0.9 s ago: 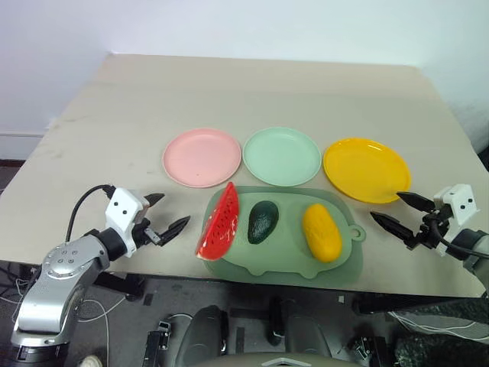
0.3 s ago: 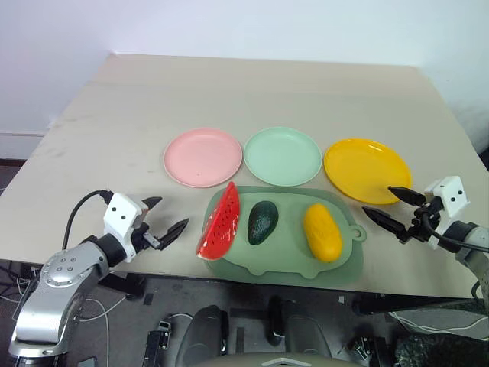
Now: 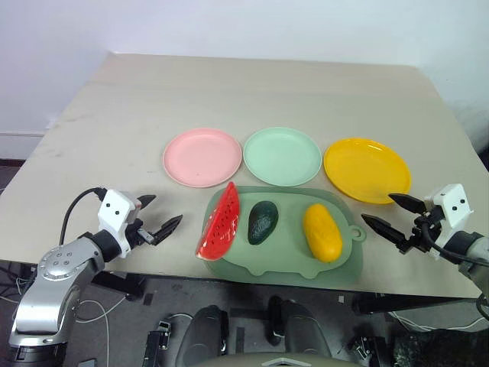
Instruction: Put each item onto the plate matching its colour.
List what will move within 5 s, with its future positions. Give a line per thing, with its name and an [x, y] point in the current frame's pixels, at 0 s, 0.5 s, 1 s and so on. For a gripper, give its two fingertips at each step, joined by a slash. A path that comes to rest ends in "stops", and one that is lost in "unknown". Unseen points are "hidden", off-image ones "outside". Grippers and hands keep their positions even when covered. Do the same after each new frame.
yellow mango: [322, 232] [322, 232] [322, 232] [338, 204] [354, 175] [358, 163] stops
dark green avocado: [262, 222] [262, 222] [262, 222] [262, 222] [262, 222] [262, 222] [262, 222] [259, 222] [269, 227] [272, 216] [278, 165]
left gripper: [183, 215]/[157, 195] [182, 206]/[156, 187] [189, 208]/[164, 189] [188, 206]/[162, 187] [187, 204]/[160, 185] [186, 205]/[159, 186] [188, 202]/[161, 182] [187, 205]/[161, 185] [186, 207]/[159, 188] stops
right gripper: [361, 214]/[388, 194] [332, 206]/[362, 189] [304, 234]/[333, 219] [321, 209]/[346, 193] [338, 184]/[359, 167] [357, 157]/[375, 144] [284, 191]/[307, 174] [248, 212]/[273, 194] [251, 226]/[271, 205] [260, 223]/[274, 202] [266, 171]/[283, 151]

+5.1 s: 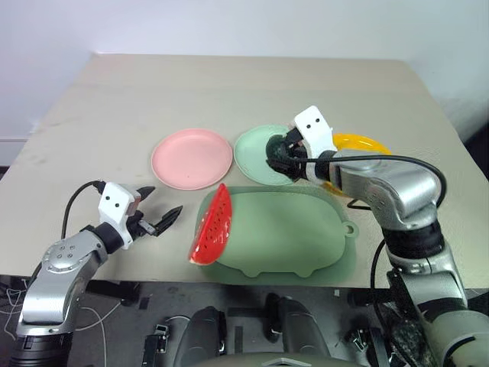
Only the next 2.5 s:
dark green avocado: [280, 154] [283, 159] [280, 163] [285, 163] stops
red watermelon slice: [218, 225] [218, 225] [218, 225] [220, 229] [226, 190] [204, 160]
left gripper: [183, 206]/[156, 187] [207, 195]/[178, 173] [234, 199]/[204, 180] [241, 226]/[212, 212] [243, 189]/[214, 180] [221, 154]/[192, 152]
right gripper: [267, 161]/[284, 141] [276, 157]/[295, 128] [290, 190]/[306, 154] [283, 209]/[300, 175] [282, 208]/[300, 176] [288, 213]/[307, 181]

